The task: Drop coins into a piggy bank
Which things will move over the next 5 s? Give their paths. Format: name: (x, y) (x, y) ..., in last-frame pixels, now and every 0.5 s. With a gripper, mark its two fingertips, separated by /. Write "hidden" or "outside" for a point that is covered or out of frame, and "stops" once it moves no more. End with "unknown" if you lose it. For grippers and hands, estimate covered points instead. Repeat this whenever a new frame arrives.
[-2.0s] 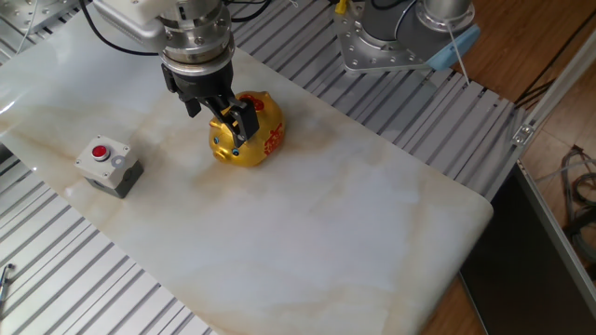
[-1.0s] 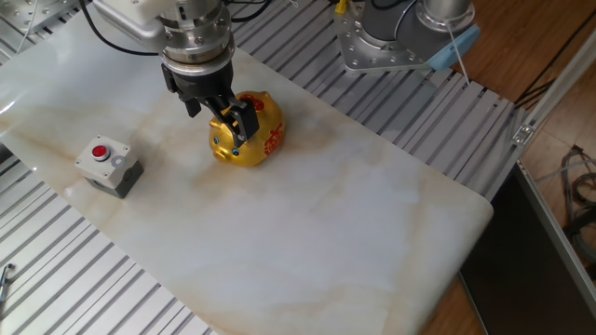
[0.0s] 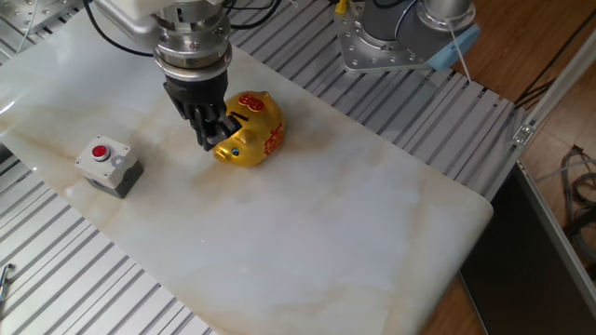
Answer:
gripper: (208, 142)/(208, 142) (208, 143)/(208, 143) (207, 138)/(206, 138) (204, 136)/(204, 136) (204, 136)/(203, 136) (205, 137)/(204, 137) (204, 135)/(203, 135) (211, 135)/(210, 134) (201, 138)/(200, 138) (175, 153)/(174, 153) (152, 167)/(152, 167)

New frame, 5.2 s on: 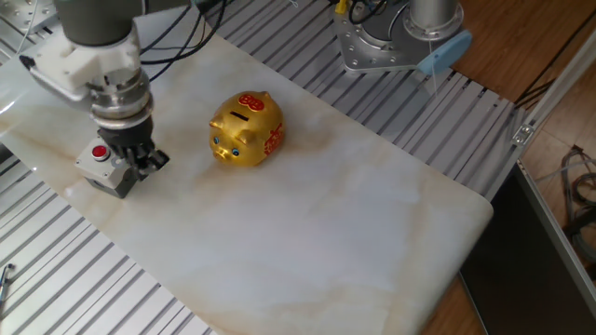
gripper: (145, 174)/(144, 174) (137, 179)/(137, 178) (139, 177)/(139, 177) (146, 175)/(143, 173) (154, 175)/(141, 164) (150, 171)/(141, 163) (143, 160)/(143, 160) (141, 160)/(141, 159) (140, 162)/(139, 162) (137, 167)/(136, 166) (138, 164)/(132, 160)

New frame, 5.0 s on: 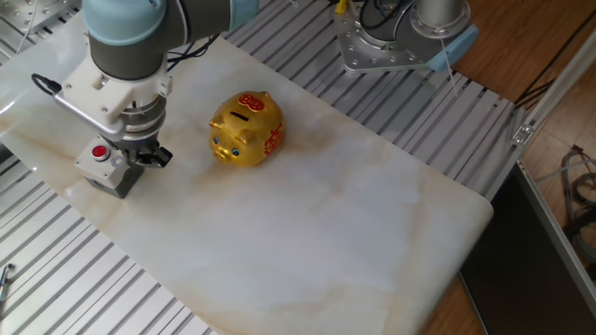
gripper: (138, 164)/(132, 160) (137, 163)/(126, 157) (137, 165)/(123, 156) (135, 163)/(119, 153) (137, 165)/(119, 154) (138, 170)/(119, 158) (136, 170)/(117, 158) stops

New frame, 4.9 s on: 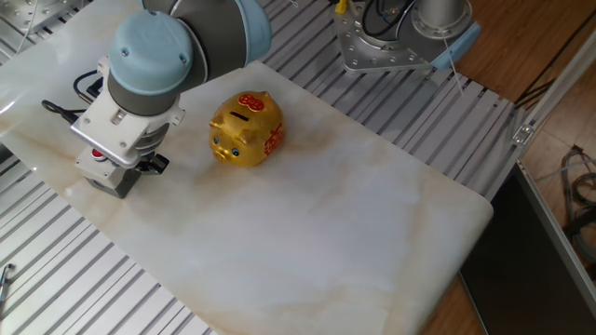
gripper: (133, 167)/(114, 155) (132, 167)/(114, 155) (131, 166)/(114, 155) (128, 164)/(114, 155) (125, 163)/(113, 155) (122, 162)/(114, 156) (120, 161)/(115, 158) (118, 160)/(115, 158) (108, 153)/(107, 152) (106, 152)/(105, 152) (109, 156)/(109, 156)

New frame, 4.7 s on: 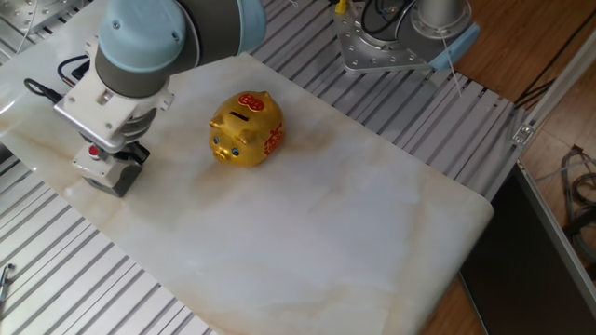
small silver coin: (104, 156) (107, 159) (111, 157) (133, 147) (157, 137) (188, 123) (210, 118) (216, 123) (214, 132) (221, 145) (227, 142)
gripper: (106, 153)/(105, 152) (110, 157)/(110, 156) (114, 153)/(114, 153) (126, 145)/(126, 145) (154, 133)/(153, 132) (187, 116)/(187, 115) (211, 107)/(210, 107) (218, 112)/(217, 112) (213, 122)/(212, 122) (222, 137)/(222, 138) (225, 135)/(224, 135)

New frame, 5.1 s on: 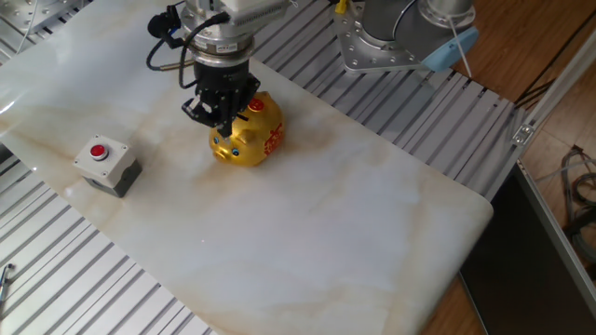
small silver coin: (227, 140) (237, 116) (241, 105) (242, 104) (242, 105) (241, 108) (240, 110) stops
gripper: (225, 132)/(225, 133) (235, 109)/(234, 109) (240, 96)/(240, 97) (241, 96)/(240, 96) (240, 97)/(240, 98) (240, 100)/(239, 100) (239, 102)/(239, 102) (237, 104)/(237, 104) stops

